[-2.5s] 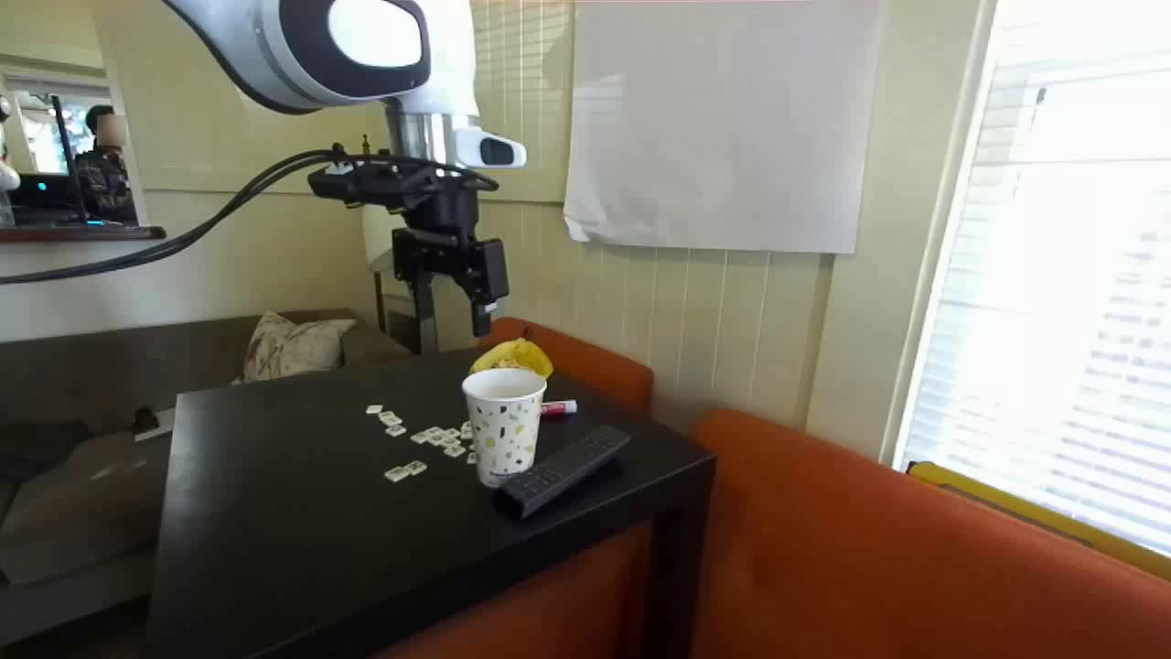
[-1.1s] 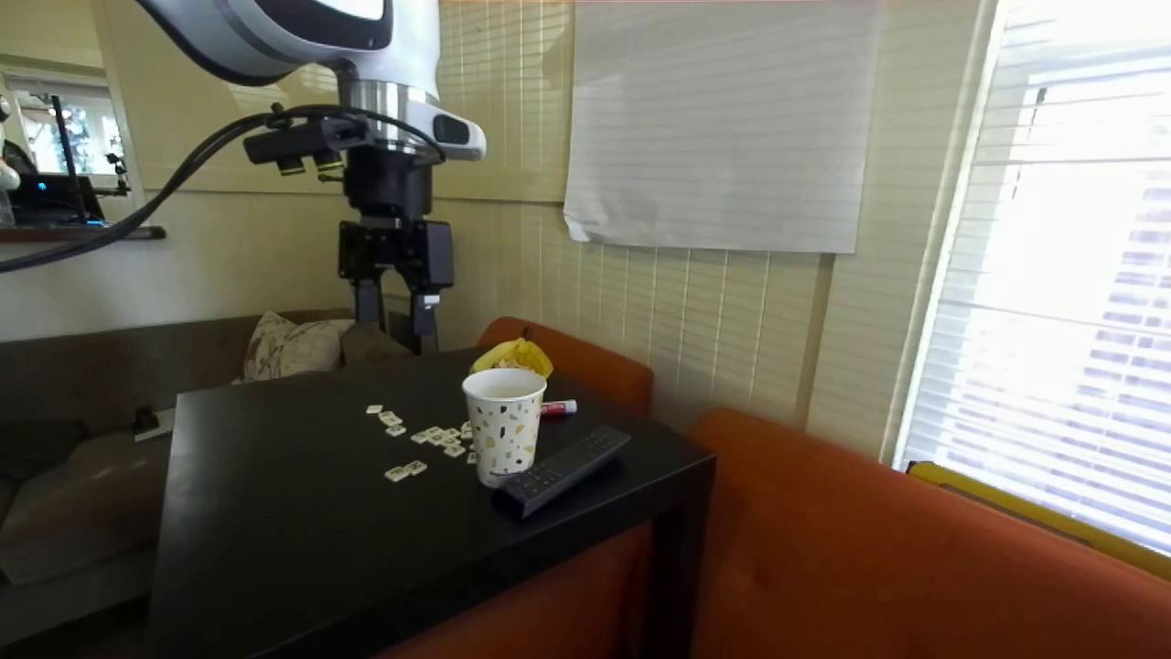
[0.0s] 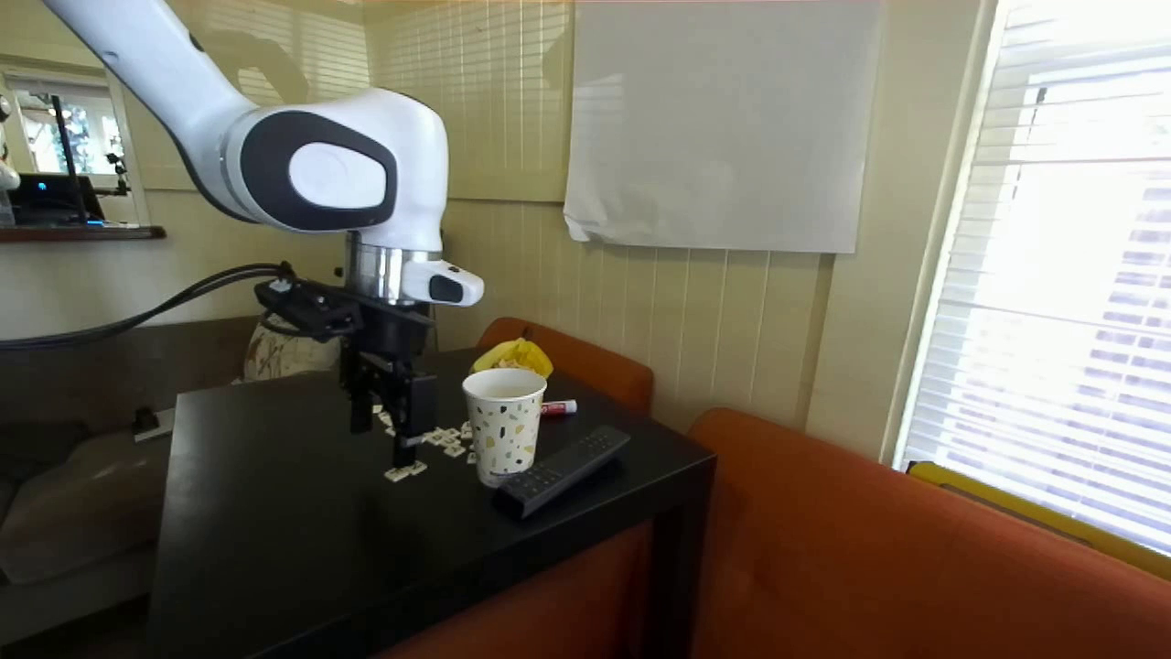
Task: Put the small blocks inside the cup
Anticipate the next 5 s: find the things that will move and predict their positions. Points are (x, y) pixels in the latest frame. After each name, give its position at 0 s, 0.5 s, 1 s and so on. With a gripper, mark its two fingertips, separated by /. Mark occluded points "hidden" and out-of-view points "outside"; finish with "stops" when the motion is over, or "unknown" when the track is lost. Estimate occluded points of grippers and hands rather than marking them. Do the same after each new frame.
small white letter tile: (397, 474) (397, 474) (397, 474) (397, 474) (397, 474) (396, 471) (400, 404) (419, 370) (453, 374) (485, 377) hidden
gripper: (402, 465)/(363, 434) (390, 474)/(349, 444) (394, 475)/(353, 446) (408, 480)/(367, 451) (405, 488)/(380, 470) (400, 483)/(390, 476) (393, 434)/(382, 427) (423, 346)/(414, 341) (469, 347)/(460, 343) (494, 382)/(474, 370) (504, 379)/(468, 359)

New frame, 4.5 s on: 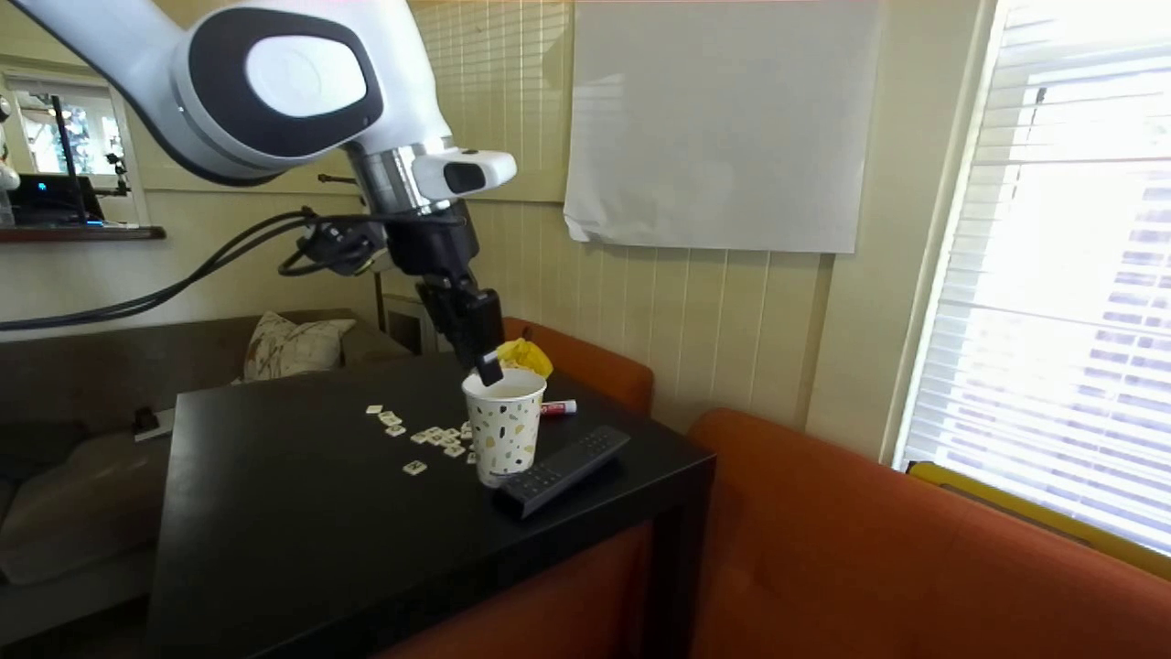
gripper: (493, 380)/(474, 370) (504, 379)/(468, 359) (517, 380)/(483, 357) (498, 381)/(465, 355) (375, 370)/(339, 335) (391, 394)/(349, 368) (403, 450)/(358, 430) (416, 478)/(373, 457) (431, 481)/(390, 460) (430, 473)/(411, 463) (427, 472)/(418, 466)

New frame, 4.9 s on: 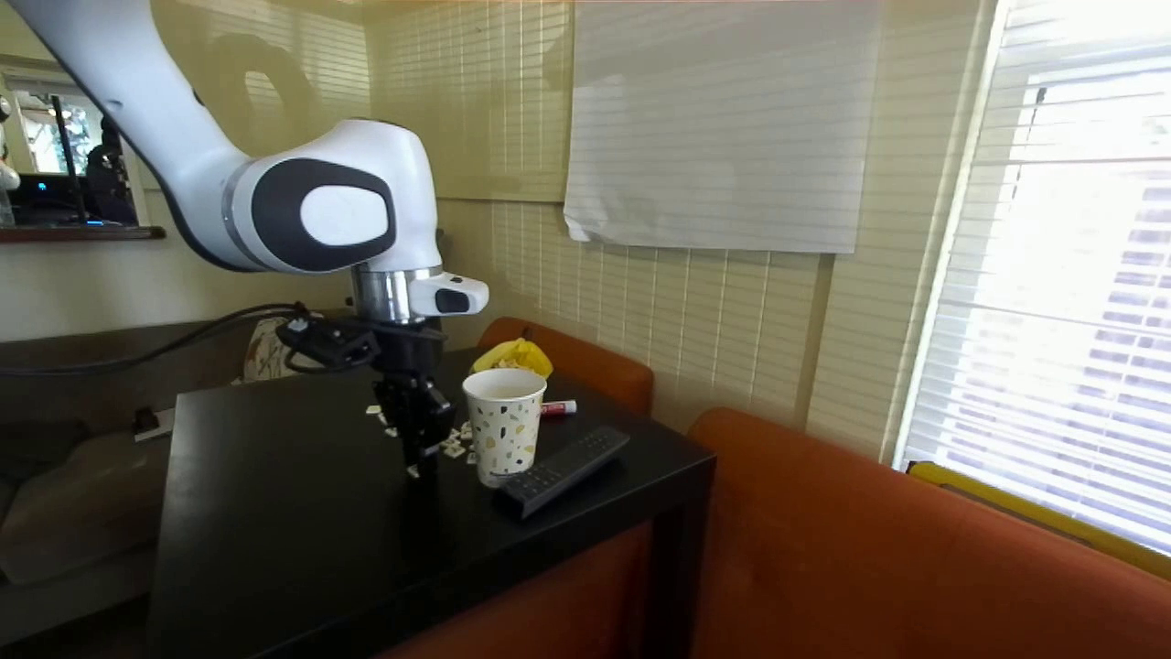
small white letter tile: (417, 469) (415, 460) (397, 406) (419, 345) (474, 337) hidden hidden hidden hidden hidden hidden
gripper: (427, 471)/(417, 466) (425, 467)/(417, 460) (403, 411)/(395, 403) (428, 348)/(419, 341) (482, 340)/(474, 334) (510, 377)/(495, 363) (518, 379)/(489, 351) (443, 334)/(407, 308) (366, 323)/(313, 310) (378, 359)/(314, 356) (385, 354)/(319, 352)

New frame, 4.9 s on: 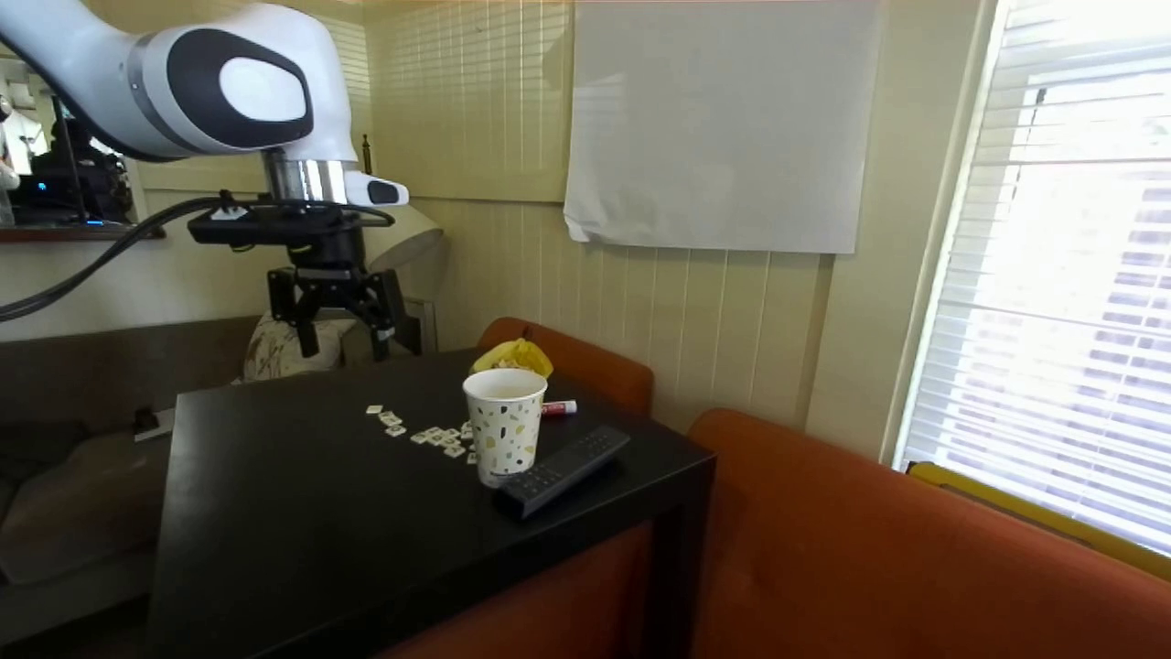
small white letter tile: (395, 430) (395, 430) (395, 430) (395, 430) (395, 430) (395, 430) (397, 430) (399, 430) (398, 430) (397, 430) (433, 383)
gripper: (381, 358)/(316, 355) (415, 338)/(346, 348) (424, 360)/(355, 380) (418, 384)/(359, 410) (420, 400)/(366, 428) (418, 415)/(368, 440) (411, 422)/(377, 439) (408, 425)/(392, 434) (413, 422)/(386, 436) (407, 426)/(386, 437) (420, 412)/(407, 418)

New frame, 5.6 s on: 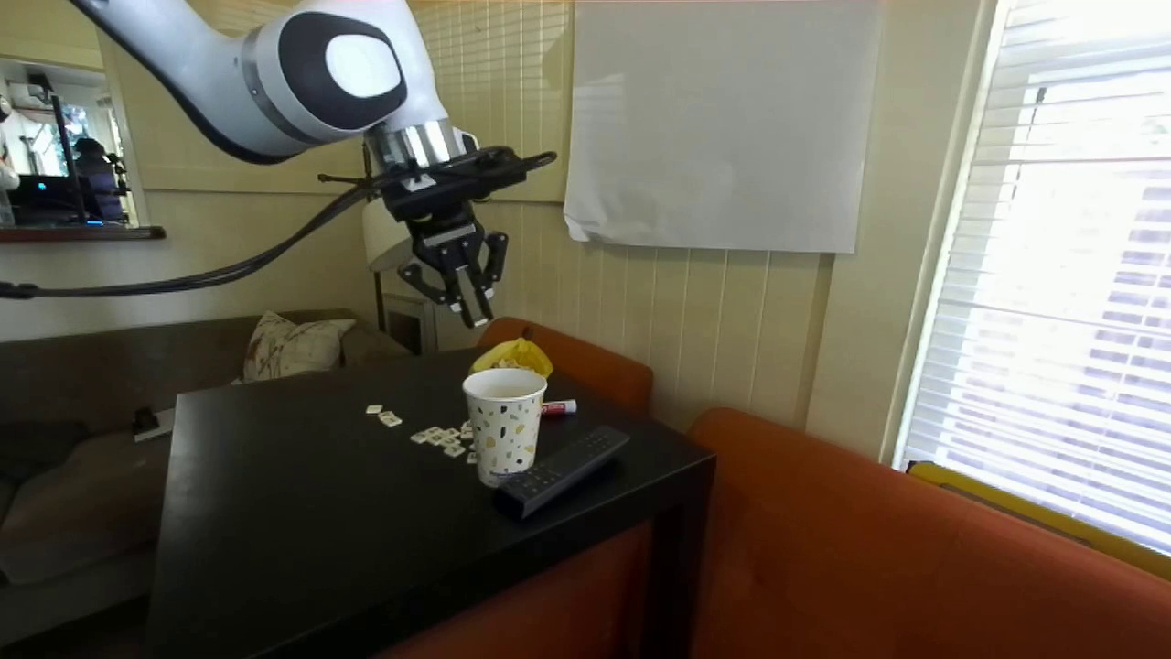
small white letter tile: (479, 322) (493, 320) (470, 346) (439, 451) (412, 553) stops
gripper: (487, 319)/(473, 325) (506, 312)/(489, 320) (503, 334)/(465, 354) (520, 309)/(451, 350) (515, 313)/(447, 352) (433, 289)/(371, 296) (351, 248)/(302, 264) (424, 323)/(353, 339) (469, 353)/(394, 364) (473, 388)/(393, 395) (468, 474)/(381, 466)

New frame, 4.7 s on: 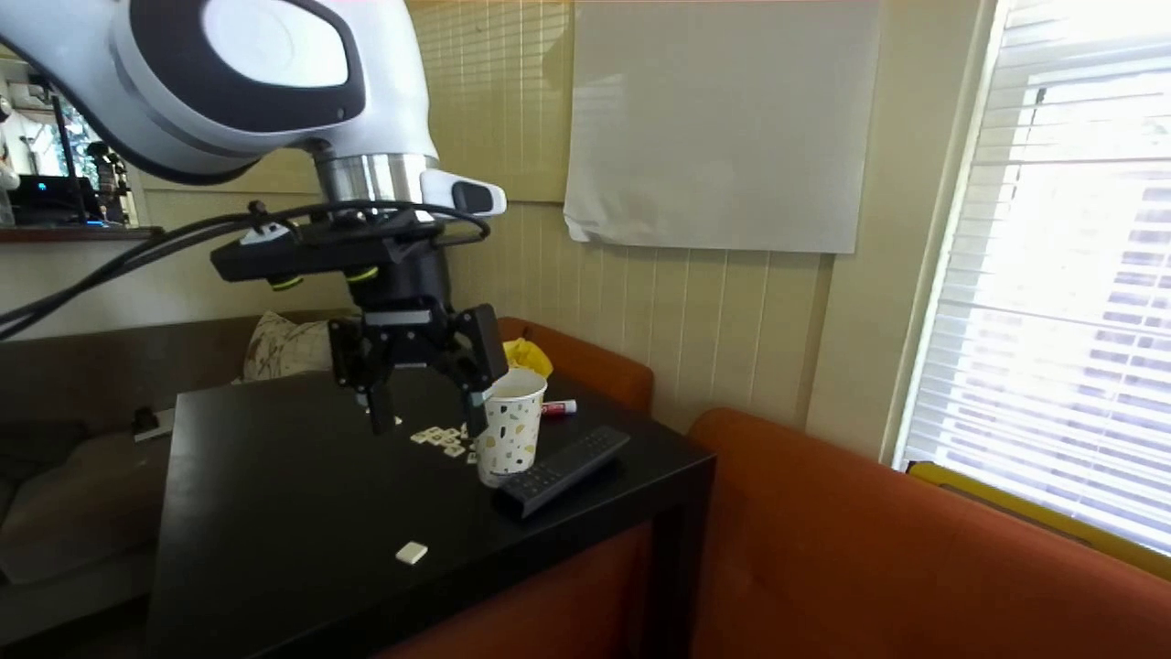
small white letter tile: (412, 553) (412, 553) (412, 553) (412, 553) (412, 553) (410, 553) (410, 546) (424, 478) (449, 358) (475, 325) (491, 340)
gripper: (476, 430)/(391, 429) (459, 496)/(372, 484) (448, 524)/(361, 508) (440, 542)/(355, 524) (442, 554)/(366, 536) (423, 561)/(384, 552) (420, 559)/(401, 554) (438, 482)/(422, 477) (456, 353)/(441, 349) (486, 324)/(471, 322) (507, 351)/(481, 346)

